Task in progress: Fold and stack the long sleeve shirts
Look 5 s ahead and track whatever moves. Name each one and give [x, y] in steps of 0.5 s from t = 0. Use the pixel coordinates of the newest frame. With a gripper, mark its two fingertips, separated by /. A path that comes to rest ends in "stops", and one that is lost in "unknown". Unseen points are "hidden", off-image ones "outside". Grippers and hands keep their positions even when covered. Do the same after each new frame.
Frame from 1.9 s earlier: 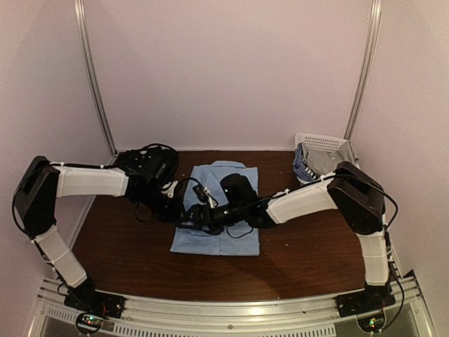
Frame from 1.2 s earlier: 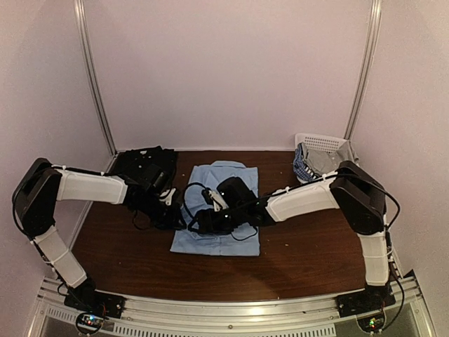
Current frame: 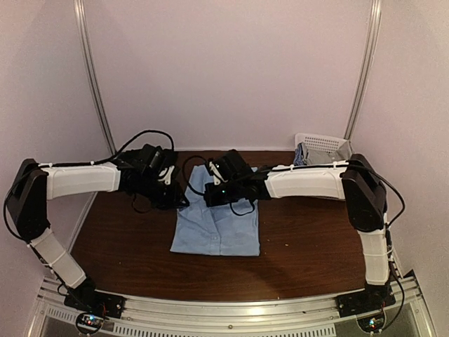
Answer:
robot's left gripper: [183, 206]/[188, 205] [183, 211]/[188, 210] [191, 204]/[196, 203] [192, 210]/[197, 209] [188, 193]/[194, 192] [179, 208]/[185, 207] [174, 214]/[180, 213] [171, 224]/[176, 223] [170, 231]/[176, 230] [169, 235]/[175, 234] [168, 236]/[174, 235]
robot's right gripper: [206, 198]/[206, 198] [226, 198]/[228, 197] [228, 196]/[237, 195] [245, 216]/[256, 215] [225, 200]/[240, 195] [228, 203]/[240, 195] [229, 214]/[235, 207] [232, 209]/[232, 209] [235, 199]/[235, 199] [235, 197]/[241, 193] [217, 206]/[231, 202]

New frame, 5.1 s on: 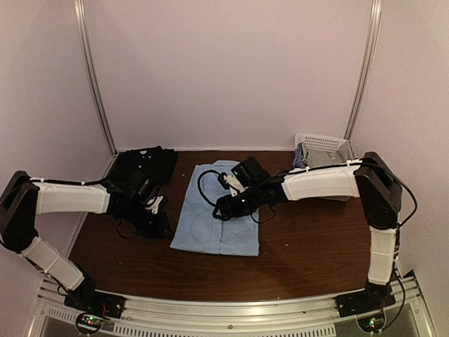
robot's left gripper: [168, 236]/[174, 236] [168, 237]/[173, 236] [166, 241]/[172, 240] [166, 241]/[172, 240] [166, 242]/[174, 240] [169, 251]/[176, 249] [164, 250]/[172, 248] [168, 248]/[175, 246] [168, 243]/[176, 240] [175, 250]/[179, 249] [179, 255]/[179, 255]
robot's right gripper: [214, 215]/[228, 212] [211, 205]/[222, 208] [216, 201]/[221, 202] [226, 202]/[234, 203] [242, 217]/[252, 217] [253, 246]/[263, 247] [252, 252]/[261, 253] [251, 253]/[259, 255] [251, 254]/[257, 255] [253, 255]/[257, 256] [259, 255]/[259, 255]

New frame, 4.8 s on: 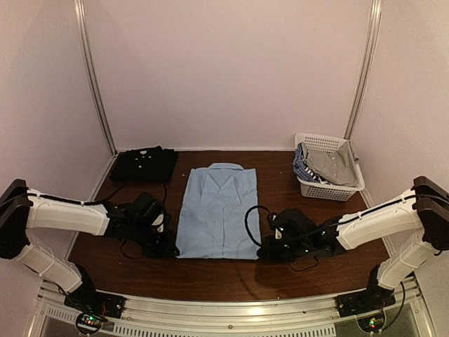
light blue long sleeve shirt: [220, 213] [222, 210] [220, 194] [224, 197] [230, 215] [234, 216] [236, 215] stops
robot's left gripper: [178, 253]/[178, 253] [179, 243]/[180, 243] [188, 171]/[188, 171] [194, 190]/[194, 190] [194, 194]/[194, 194] [202, 191]/[207, 188] [188, 186]/[197, 181] [207, 193]/[213, 191] [204, 186]/[212, 184] [190, 205]/[203, 203] [200, 214]/[208, 212]
robot's right gripper: [257, 255]/[257, 255] [261, 237]/[261, 237] [250, 168]/[250, 168] [250, 182]/[250, 182] [261, 188]/[261, 188] [273, 198]/[276, 199] [262, 180]/[273, 181] [257, 197]/[265, 197] [265, 198]/[276, 199] [272, 195]/[288, 196] [273, 202]/[288, 202]

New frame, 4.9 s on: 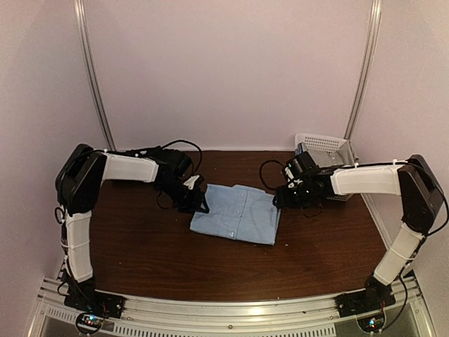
light blue long sleeve shirt: [237, 214] [238, 214] [211, 213] [199, 210] [185, 177] [215, 206] [219, 209] [219, 209] [222, 216] [224, 219] [224, 219]
robot's left gripper: [198, 213]/[208, 211] [205, 214]/[206, 214] [175, 208]/[175, 208] [168, 203]/[168, 203] [178, 149]/[178, 149] [244, 216]/[252, 216] [206, 190]/[221, 189] [176, 198]/[190, 197] [187, 231]/[193, 231] [175, 207]/[187, 204] [179, 204]/[190, 201]
robot's right gripper: [273, 203]/[289, 203] [269, 202]/[284, 202] [252, 208]/[266, 207] [233, 218]/[240, 217] [178, 215]/[187, 214] [249, 210]/[267, 211] [255, 221]/[274, 224] [260, 220]/[268, 222] [260, 209]/[267, 210] [256, 190]/[270, 190] [247, 202]/[259, 201]

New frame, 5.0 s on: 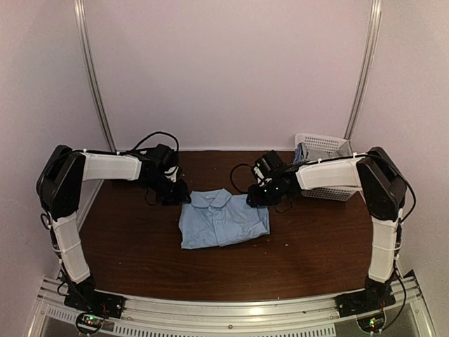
light blue long sleeve shirt: [224, 219] [224, 220] [231, 219] [238, 223] [239, 225] [239, 225] [239, 226] [240, 226] [238, 223] [241, 228] [247, 230]
robot's left gripper: [179, 204]/[190, 201] [189, 205]/[190, 205] [205, 192]/[206, 192] [214, 201]/[216, 201] [195, 188]/[207, 188] [193, 214]/[207, 212] [196, 219]/[207, 218] [203, 222]/[208, 222] [206, 220]/[206, 220] [200, 225]/[206, 224] [163, 178]/[172, 174]
robot's right gripper: [247, 202]/[259, 201] [252, 201]/[252, 201] [265, 198]/[265, 198] [282, 220]/[282, 220] [278, 206]/[287, 206] [266, 247]/[271, 246] [273, 229]/[286, 230] [273, 231]/[286, 233] [269, 228]/[273, 228] [275, 229]/[276, 229] [280, 231]/[281, 232]

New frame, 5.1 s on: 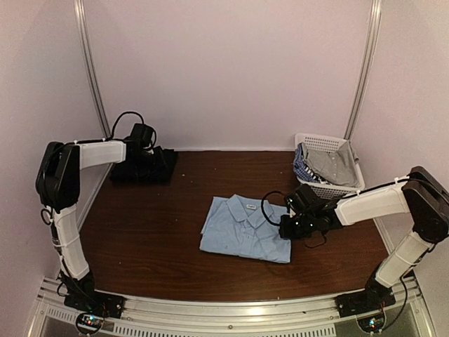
light blue long sleeve shirt: [247, 230] [248, 230] [248, 230] [250, 232] [253, 233] [253, 233] [250, 228] [241, 215] [201, 180] [172, 174] [172, 183]
folded black shirt: [144, 165] [144, 165] [143, 166] [157, 176] [173, 188] stops
robot's left gripper: [159, 172]/[168, 168] [158, 180]/[167, 173] [163, 182]/[165, 180] [173, 192]/[173, 192] [199, 210]/[203, 206] [204, 210]/[219, 204] [211, 227]/[224, 226] [213, 214]/[213, 214] [168, 169]/[168, 169] [143, 165]/[143, 165] [131, 166]/[146, 160]
robot's right gripper: [280, 232]/[281, 232] [281, 231]/[282, 232] [282, 231]/[283, 231] [283, 231]/[284, 231] [287, 235]/[287, 235] [287, 234]/[288, 234] [287, 235]/[288, 235] [270, 210]/[270, 210] [225, 170]/[226, 170] [199, 173]/[201, 174] [208, 173]/[229, 175]

